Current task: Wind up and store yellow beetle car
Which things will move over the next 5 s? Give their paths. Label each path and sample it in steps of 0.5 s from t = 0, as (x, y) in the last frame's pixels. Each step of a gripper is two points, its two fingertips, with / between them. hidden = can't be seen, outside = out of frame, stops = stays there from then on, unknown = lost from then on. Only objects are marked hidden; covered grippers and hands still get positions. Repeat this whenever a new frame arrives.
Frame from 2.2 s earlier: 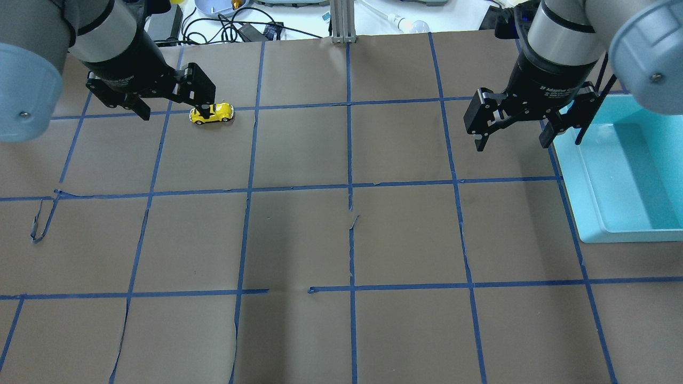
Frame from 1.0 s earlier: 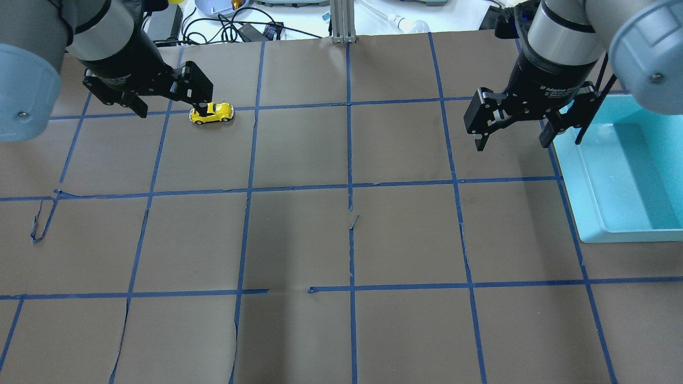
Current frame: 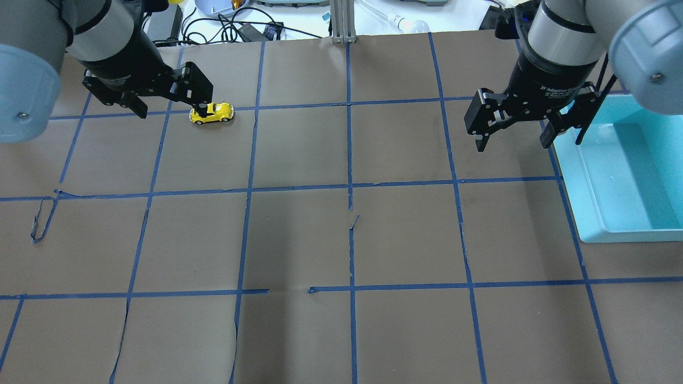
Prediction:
robot's left gripper: (149, 114)/(203, 113) (148, 114)/(202, 113) (148, 114)/(203, 113) (149, 116)/(203, 114) (149, 117)/(203, 115) (148, 117)/(203, 115) (148, 117)/(202, 115) (149, 118)/(203, 116) (159, 122)/(207, 121) (169, 114)/(205, 125) (183, 92)/(201, 118)

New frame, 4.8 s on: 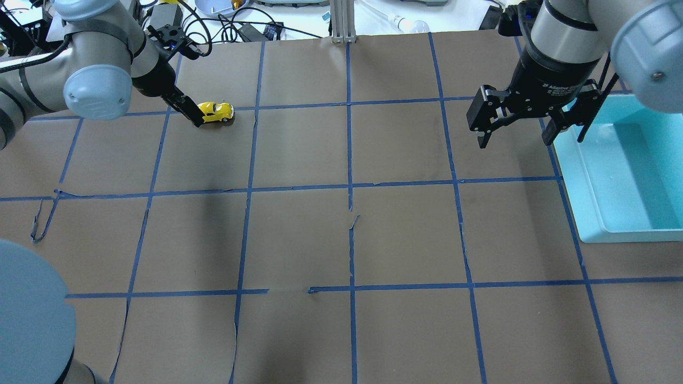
robot's left gripper: (174, 102)/(200, 122) (191, 86)/(201, 114) (199, 83)/(203, 110) (206, 90)/(206, 115) (211, 96)/(208, 120) (212, 98)/(209, 118) (212, 103)/(210, 115) (212, 105)/(210, 116) (211, 105)/(209, 117) (208, 105)/(205, 117) (202, 106)/(200, 117)

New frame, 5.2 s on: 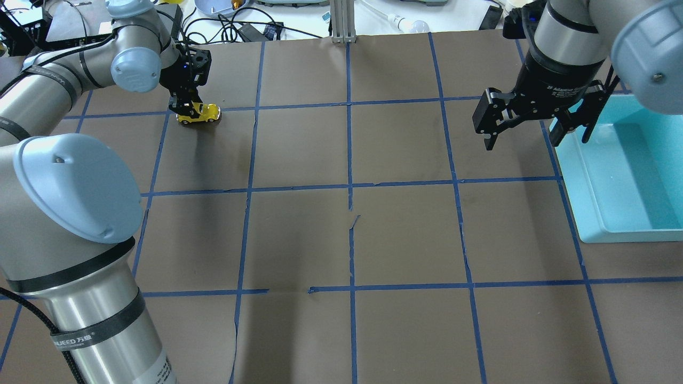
yellow beetle toy car: (197, 114) (191, 115) (184, 115) (178, 116) (173, 116) (170, 116) (204, 115) (285, 113) (400, 110) (479, 108) (528, 107)
robot's left gripper: (199, 106)/(196, 117) (192, 106)/(189, 118) (185, 107)/(182, 118) (179, 107)/(175, 119) (173, 108)/(169, 120) (171, 109)/(167, 121) (170, 100)/(162, 125) (169, 98)/(161, 125) (169, 98)/(161, 124) (169, 97)/(161, 124) (165, 89)/(162, 116)

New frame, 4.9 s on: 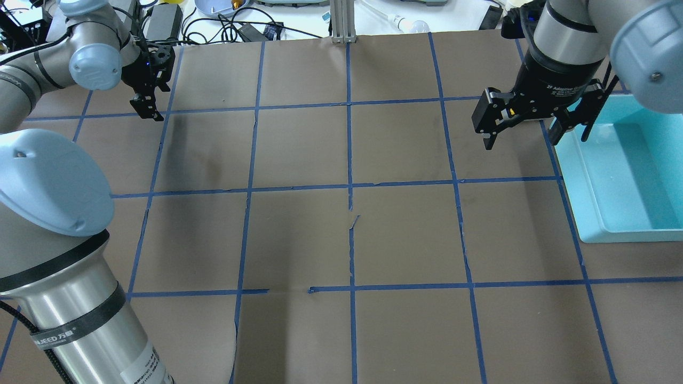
yellow beetle toy car: (527, 107) (530, 107) (530, 107) (530, 107) (530, 107) (530, 107) (530, 107) (530, 107) (530, 106) (526, 97) (518, 70)
robot's left gripper: (166, 92)/(161, 119) (166, 68)/(177, 94) (172, 52)/(202, 72) (180, 76)/(225, 85) (179, 117)/(227, 123) (169, 135)/(219, 139) (164, 132)/(214, 136) (161, 130)/(211, 134) stops
robot's right gripper: (490, 144)/(549, 140) (510, 129)/(560, 113) (522, 105)/(553, 76) (525, 103)/(540, 69) (540, 106)/(550, 76) (533, 110)/(542, 81) (529, 116)/(535, 88) (528, 116)/(533, 88) (525, 117)/(529, 97) (520, 107)/(522, 92) (511, 77)/(513, 60)

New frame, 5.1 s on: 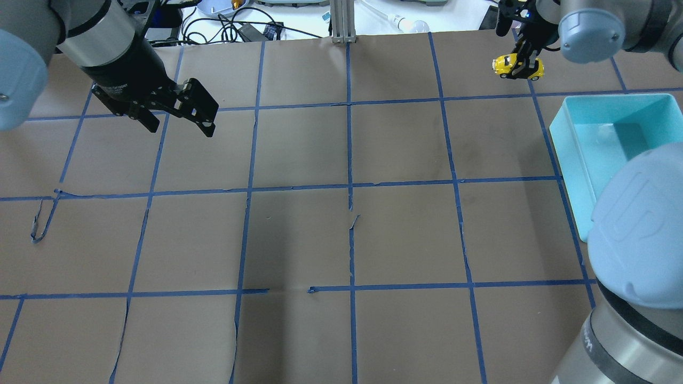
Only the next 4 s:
yellow beetle toy car: (518, 67) (579, 91) (641, 115) (637, 150) (627, 172) (616, 181) stops
robot's right gripper: (514, 76)/(516, 59) (577, 84)/(576, 65) (640, 123)/(633, 106) (638, 164)/(632, 148) (624, 181)/(620, 164) (631, 181)/(624, 151) (658, 159)/(665, 124) (616, 136)/(659, 119) (556, 126)/(614, 125)

